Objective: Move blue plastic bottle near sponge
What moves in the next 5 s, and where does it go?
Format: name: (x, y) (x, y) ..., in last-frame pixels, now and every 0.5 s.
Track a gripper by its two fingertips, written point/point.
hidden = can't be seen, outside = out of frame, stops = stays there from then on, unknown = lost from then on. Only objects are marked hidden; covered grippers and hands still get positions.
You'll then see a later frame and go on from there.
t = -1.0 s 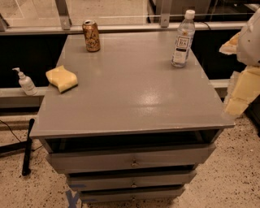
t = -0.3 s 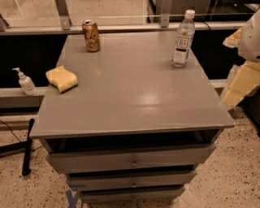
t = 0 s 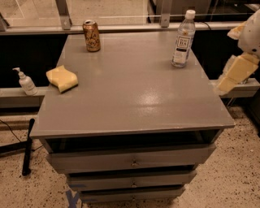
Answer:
clear plastic bottle: (184, 40) (184, 40) (184, 40) (184, 40) (184, 40) (184, 40) (184, 40) (181, 35) (179, 33) (173, 33) (156, 31)
robot gripper: (217, 91)/(228, 35) (202, 73)/(224, 26) (191, 61)/(218, 22) (183, 52)/(211, 22) (178, 49)/(202, 23) (173, 47)/(192, 27) (173, 42)/(181, 32) (171, 37)/(179, 28) (169, 36)/(176, 26) (163, 36)/(171, 26) (145, 34)/(152, 24)

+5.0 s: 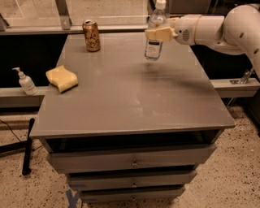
clear plastic bottle: (156, 31) (131, 30) (115, 34) (102, 40) (93, 43) (89, 48) (87, 50) (85, 50) (84, 49) stops
robot gripper: (145, 34)/(152, 24) (120, 32)/(127, 23) (104, 36)/(111, 26) (91, 42)/(98, 31) (82, 46)/(89, 35) (78, 50)/(85, 39) (76, 52)/(83, 41) (74, 52)/(81, 41) (73, 52)/(79, 41) (72, 59)/(83, 35) (78, 61)/(99, 35)

